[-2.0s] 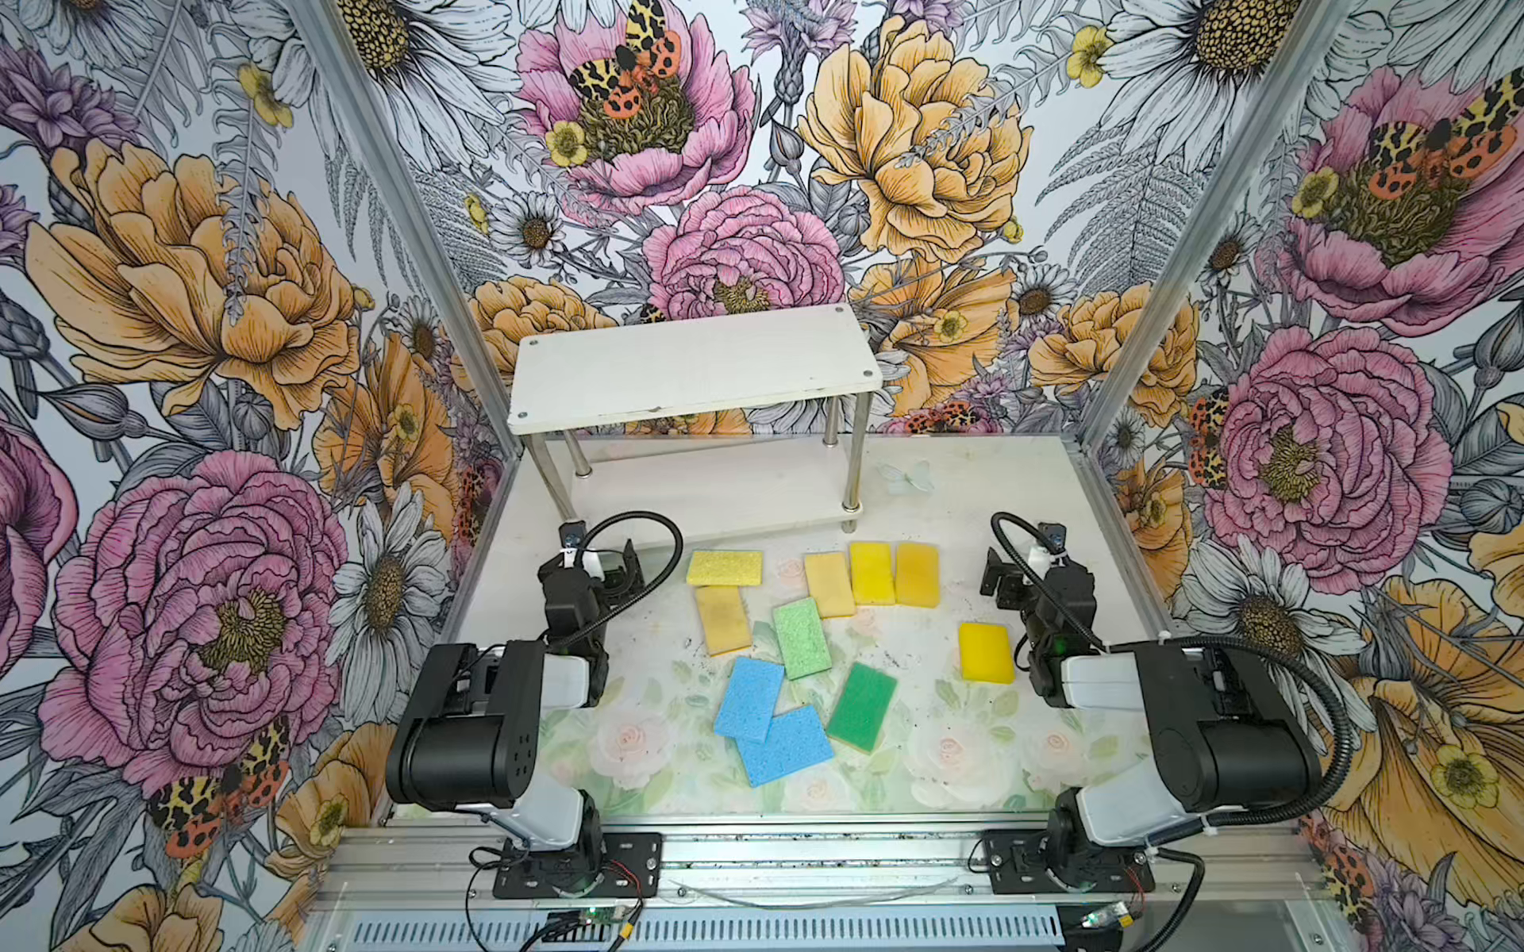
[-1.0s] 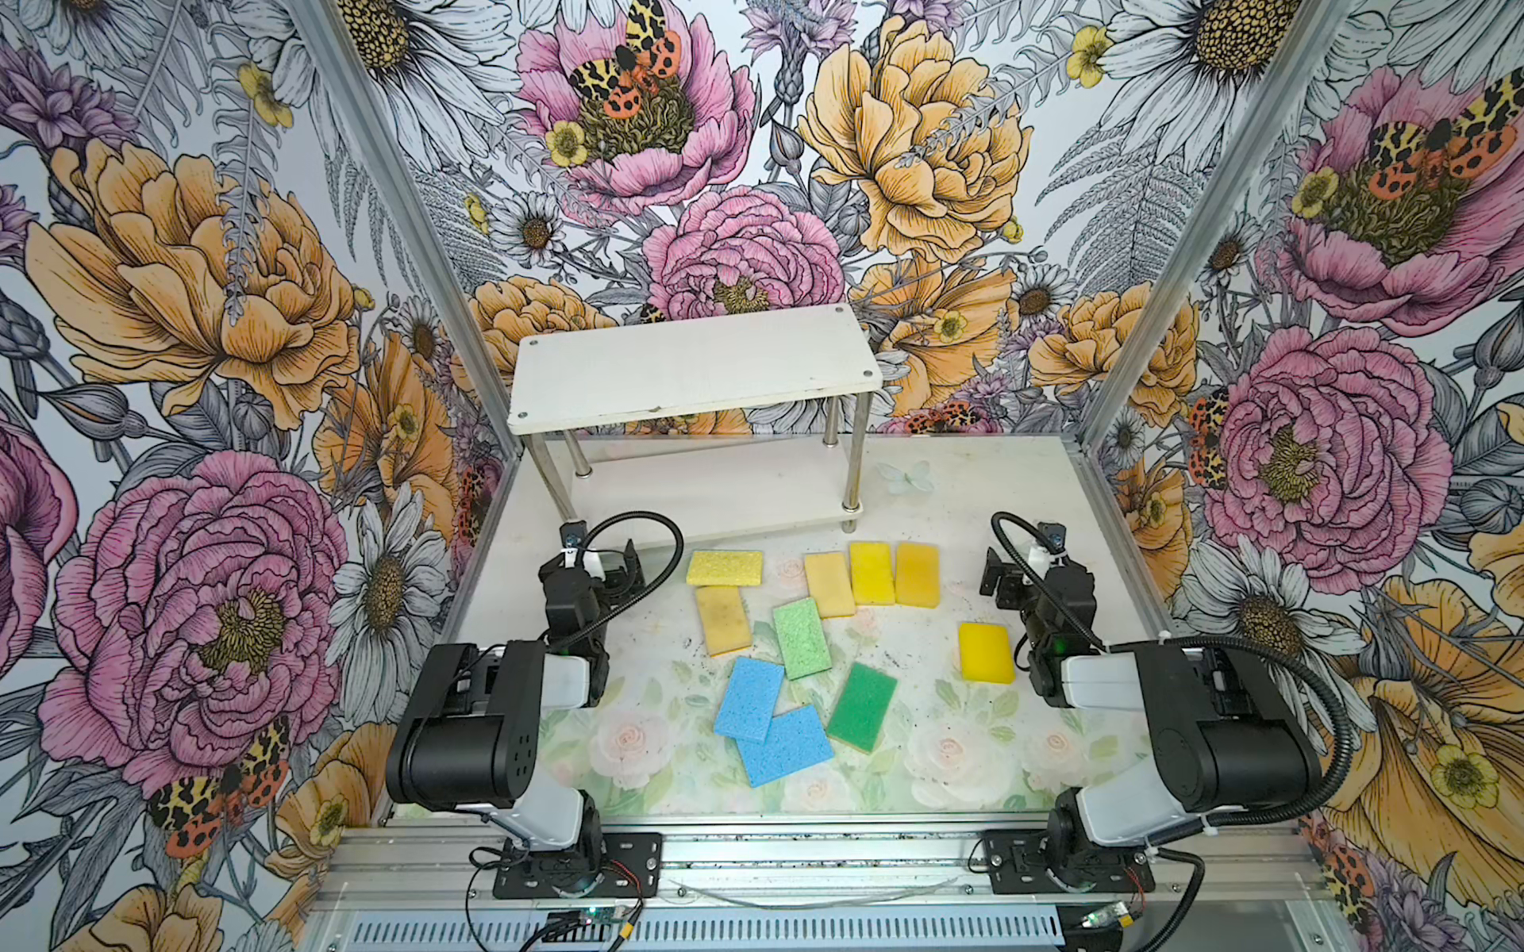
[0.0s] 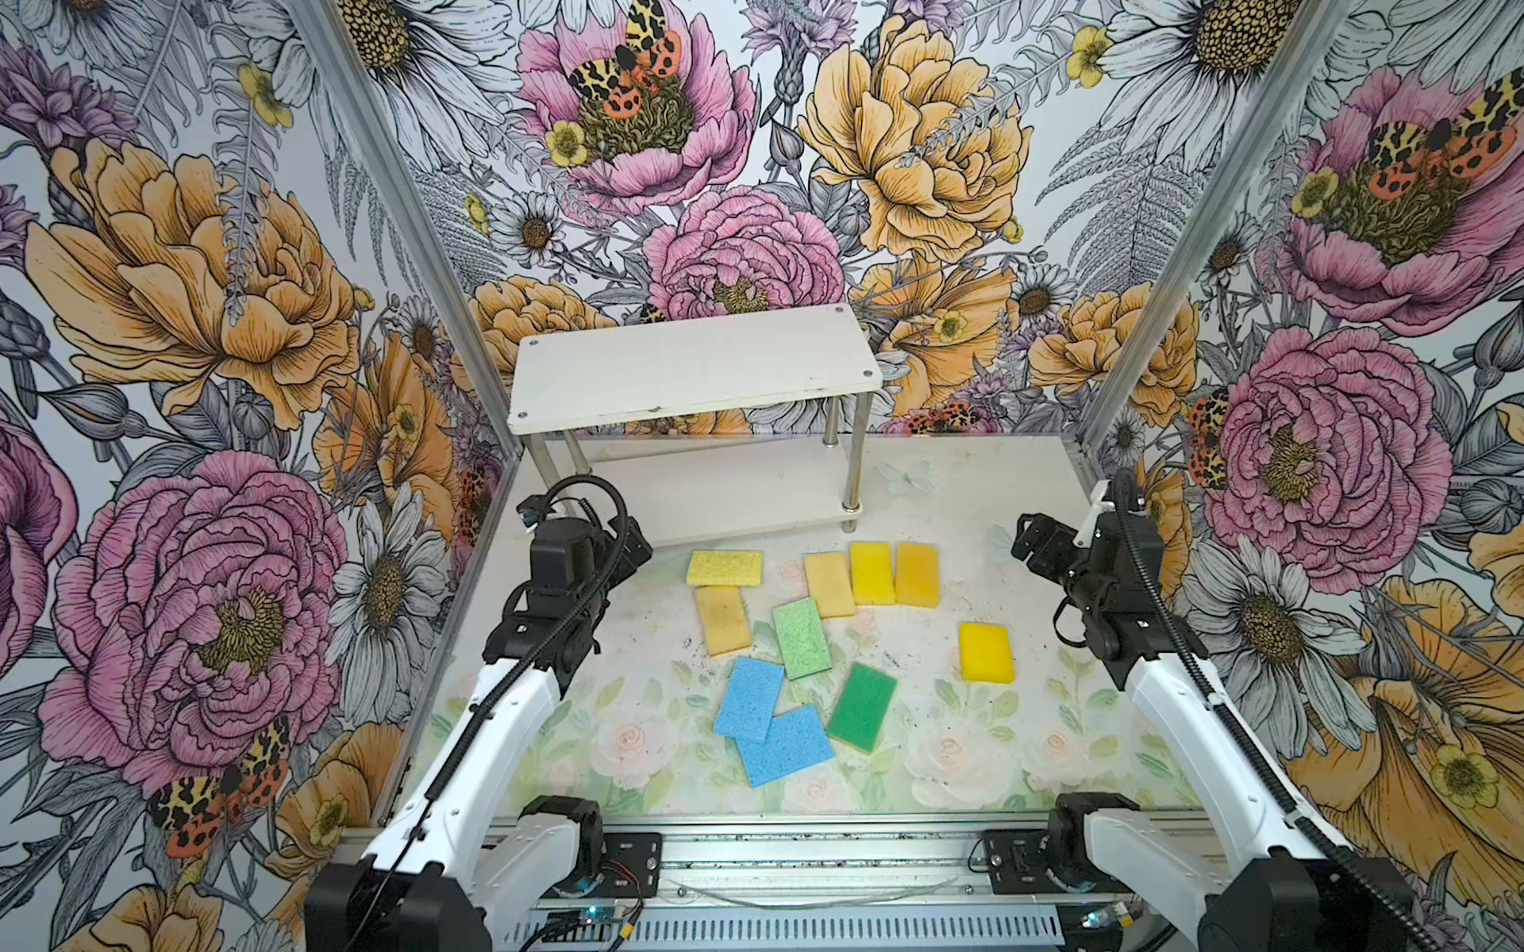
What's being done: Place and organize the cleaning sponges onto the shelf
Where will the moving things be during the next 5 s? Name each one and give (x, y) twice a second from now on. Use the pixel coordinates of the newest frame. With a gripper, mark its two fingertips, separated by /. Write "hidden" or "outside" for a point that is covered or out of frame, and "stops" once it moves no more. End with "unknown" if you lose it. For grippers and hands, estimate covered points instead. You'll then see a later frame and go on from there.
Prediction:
dark green sponge: (862, 707) (862, 707) (862, 707) (862, 707) (862, 707) (862, 697) (831, 640) (803, 645) (798, 640) (781, 628) (779, 628)
robot's left gripper: (583, 557)/(634, 521) (662, 593)/(705, 564) (730, 639)/(777, 622) (778, 662)/(828, 654) (764, 658)/(809, 648) (756, 661)/(797, 649) (771, 645)/(801, 632) (786, 633)/(802, 623) (790, 622)/(792, 621) (773, 610)/(775, 609) (772, 612)/(774, 611)
robot's right gripper: (1022, 518)/(1072, 542) (965, 557)/(1005, 580) (923, 621)/(968, 639) (894, 692)/(931, 707) (871, 705)/(894, 714) (876, 698)/(877, 699) (845, 634)/(845, 635) (817, 633)/(817, 633) (808, 637)/(825, 639) (802, 659)/(819, 661) (797, 666)/(811, 666)

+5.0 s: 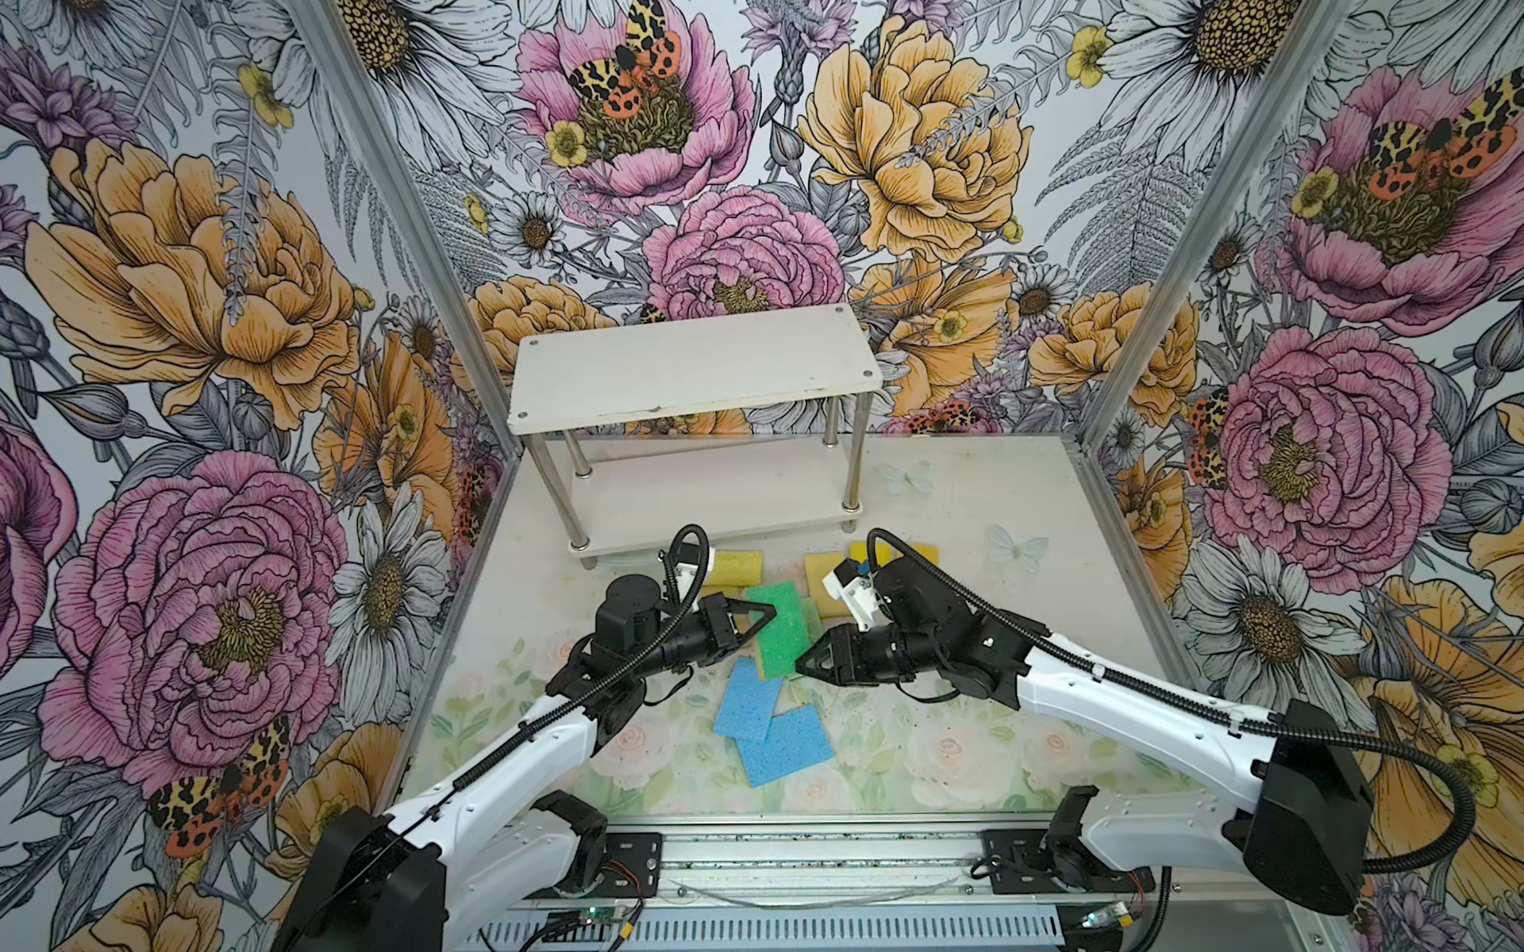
dark green sponge: (779, 628) (773, 619) (742, 575) (683, 530) (642, 506) (619, 504) (612, 516) (620, 506) stops
robot's left gripper: (772, 612)/(774, 611) (764, 614)/(775, 604) (663, 606)/(691, 590) (580, 646)/(625, 620) (560, 658)/(612, 629) (533, 671)/(583, 640) (527, 680)/(574, 647) stops
robot's right gripper: (797, 666)/(811, 666) (805, 659)/(806, 659) (775, 615)/(776, 615) (699, 560)/(699, 560) (658, 535)/(659, 536) (635, 532)/(635, 532) (630, 548)/(630, 548) (635, 532)/(636, 532) (641, 534)/(643, 534) (649, 527)/(669, 535) (766, 541)/(790, 557)

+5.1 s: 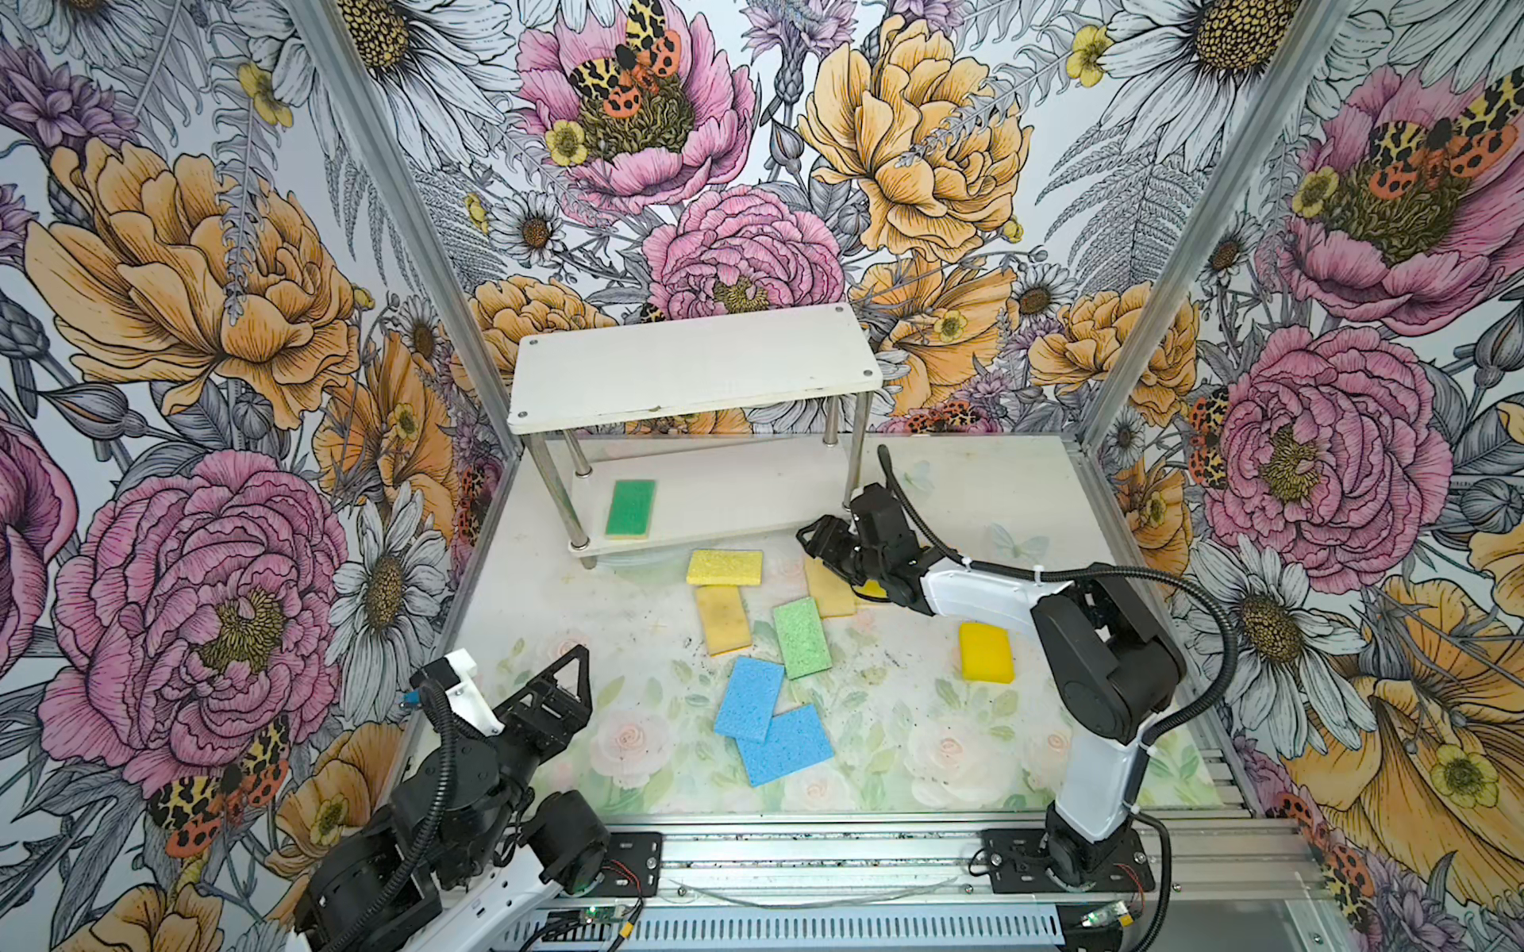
robot's left gripper: (541, 683)/(585, 650) (559, 674)/(602, 641) (566, 666)/(610, 633) (586, 661)/(633, 629) (588, 661)/(633, 628) (596, 655)/(640, 619) stops
robot's right gripper: (797, 534)/(821, 552) (833, 500)/(856, 514) (851, 504)/(881, 511) (861, 460)/(895, 465) (849, 482)/(883, 484) (840, 460)/(875, 461) (849, 446)/(887, 449) (865, 462)/(904, 464) (853, 471)/(892, 468) (844, 446)/(882, 448) (851, 448)/(891, 453)

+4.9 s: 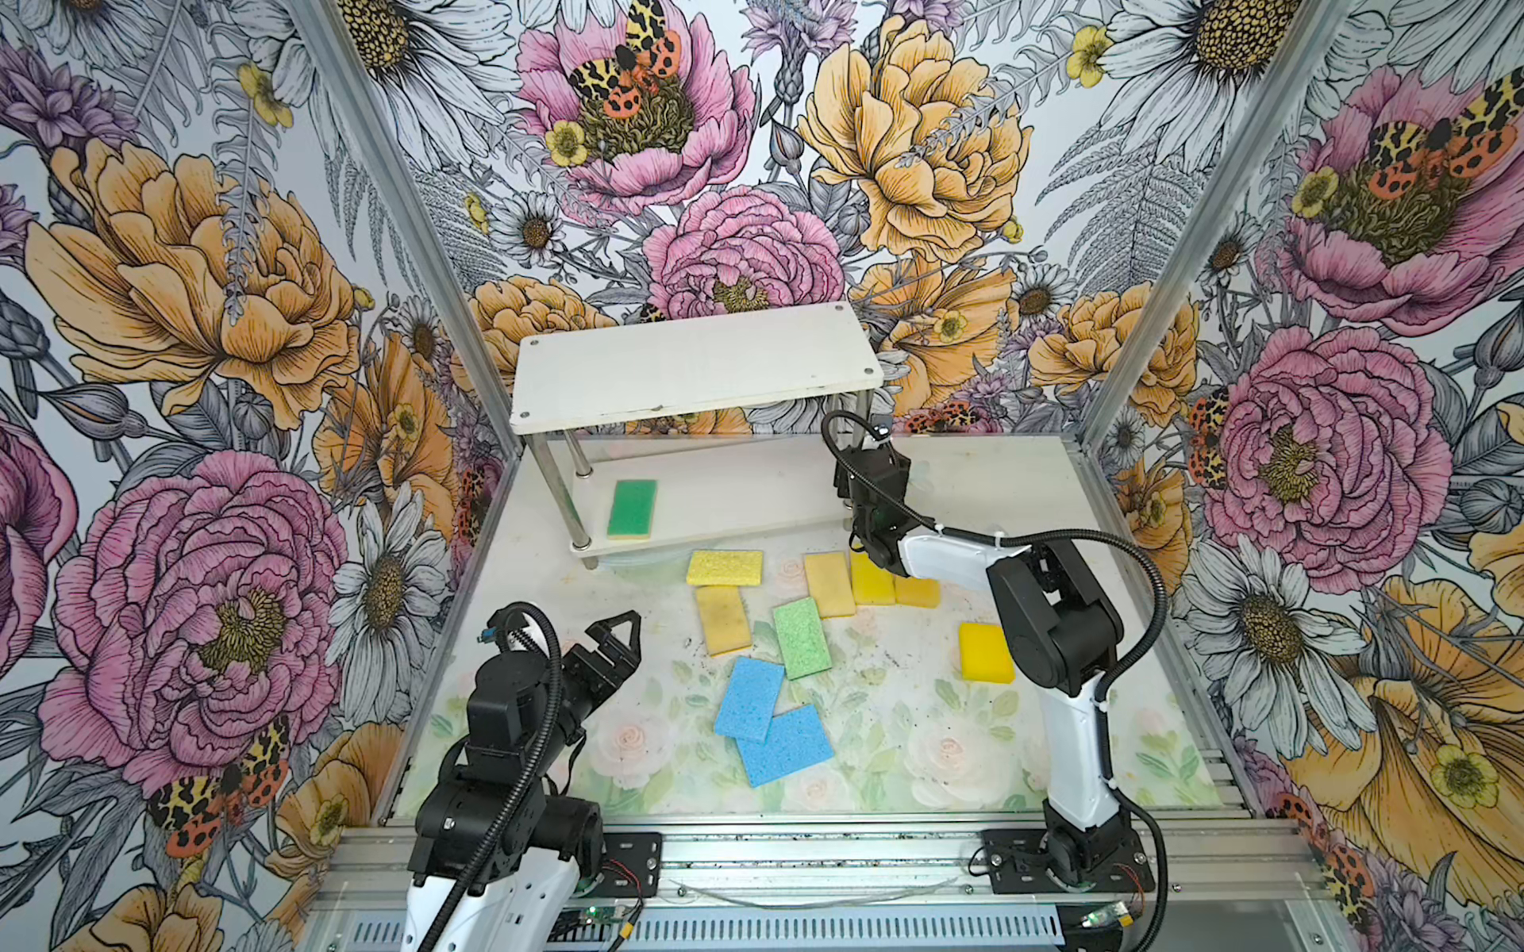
dark green sponge: (631, 507) (636, 509) (683, 524) (694, 525) (705, 526) (710, 526) (706, 527) stops
white two-tier shelf: (702, 428) (707, 436) (769, 447) (782, 448) (794, 449) stops
orange-yellow sponge: (917, 574) (917, 574) (933, 585) (941, 586) stops
robot's left gripper: (596, 655)/(636, 616) (590, 655)/(632, 616) (584, 653)/(627, 613) (598, 648)/(639, 609) (625, 649)/(660, 611) (628, 649)/(665, 614) (604, 627)/(650, 595) (605, 629)/(653, 599) (607, 629)/(655, 600) (619, 631)/(664, 603) (650, 647)/(692, 620)
robot's right gripper: (851, 448)/(890, 452) (862, 463)/(904, 467) (918, 488)/(963, 494) (938, 486)/(980, 494) (851, 536)/(883, 544) (773, 527)/(794, 541) (744, 514)/(758, 524) (715, 513)/(730, 523) (704, 515)/(719, 526) (734, 530)/(753, 542) (765, 570)/(785, 580)

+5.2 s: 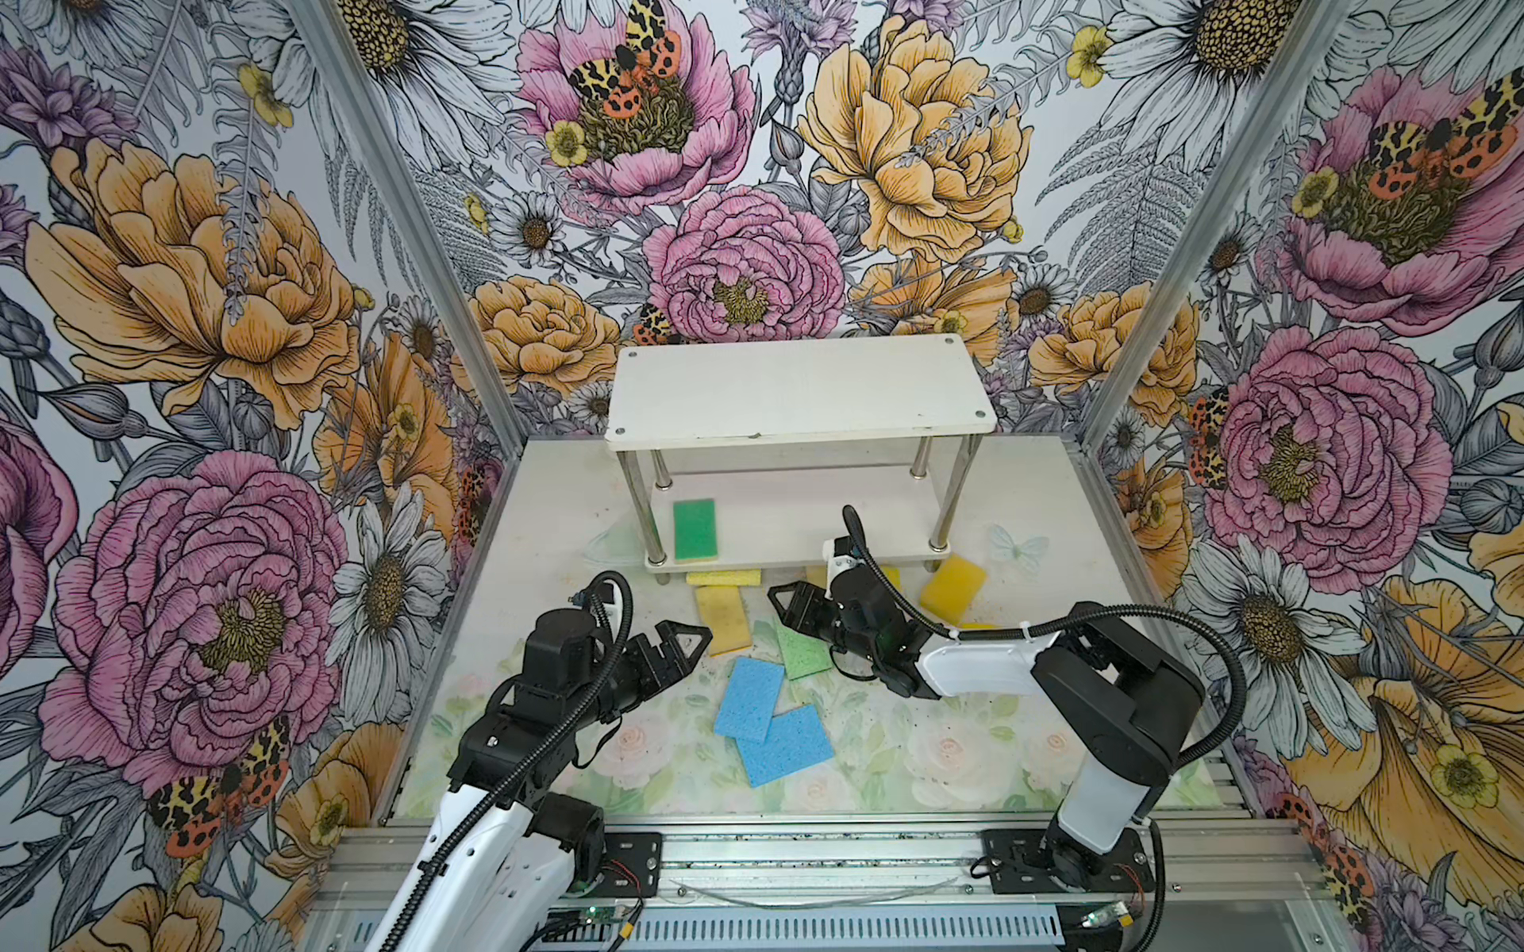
light green sponge: (800, 638) (800, 638) (800, 638) (799, 636) (788, 628) (779, 626) (776, 626) (772, 626) (774, 599) (770, 555) (757, 519)
robot's left gripper: (668, 662)/(709, 634) (684, 676)/(721, 645) (688, 674)/(719, 642) (685, 667)/(715, 634) (701, 655)/(726, 625) (743, 625)/(756, 607) (757, 607)/(759, 605) (754, 604)/(756, 602) (730, 609)/(745, 591) (647, 630)/(681, 599) (642, 649)/(677, 613)
robot's right gripper: (771, 592)/(793, 600) (800, 633)/(830, 633) (806, 652)/(836, 649) (814, 650)/(824, 649) (815, 634)/(816, 634) (801, 645)/(801, 645) (791, 647)/(807, 645) (791, 656)/(802, 656) (798, 646)/(799, 646) (788, 581)/(789, 581) (773, 544)/(774, 544)

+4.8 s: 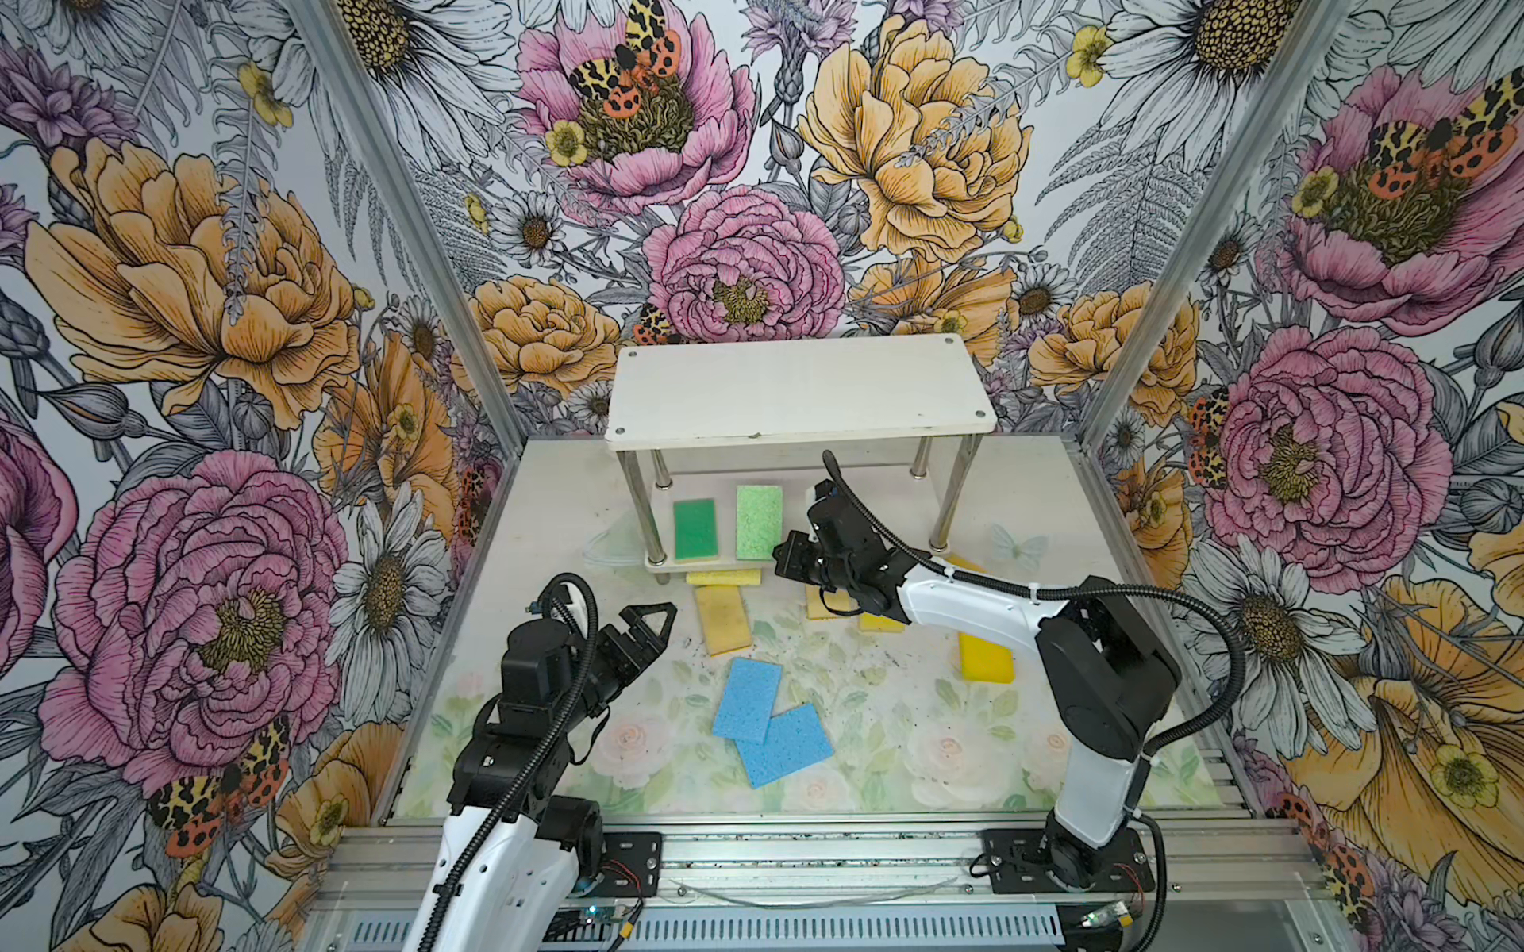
robot's left gripper: (639, 645)/(673, 609) (644, 650)/(679, 616) (643, 651)/(679, 616) (644, 652)/(679, 617) (645, 652)/(680, 618) (645, 652)/(680, 618) (642, 653)/(677, 619) (665, 669)/(696, 637) (690, 688)/(724, 657) (695, 706)/(738, 681) (693, 697)/(731, 679)
robot's right gripper: (777, 551)/(779, 551) (769, 544)/(770, 545) (756, 539)/(767, 542) (750, 534)/(774, 539) (741, 523)/(767, 528) (730, 523)/(757, 527) (754, 537)/(781, 543) (766, 605)/(797, 606) (795, 651)/(825, 650) (807, 680)/(836, 678) (815, 672)/(844, 671)

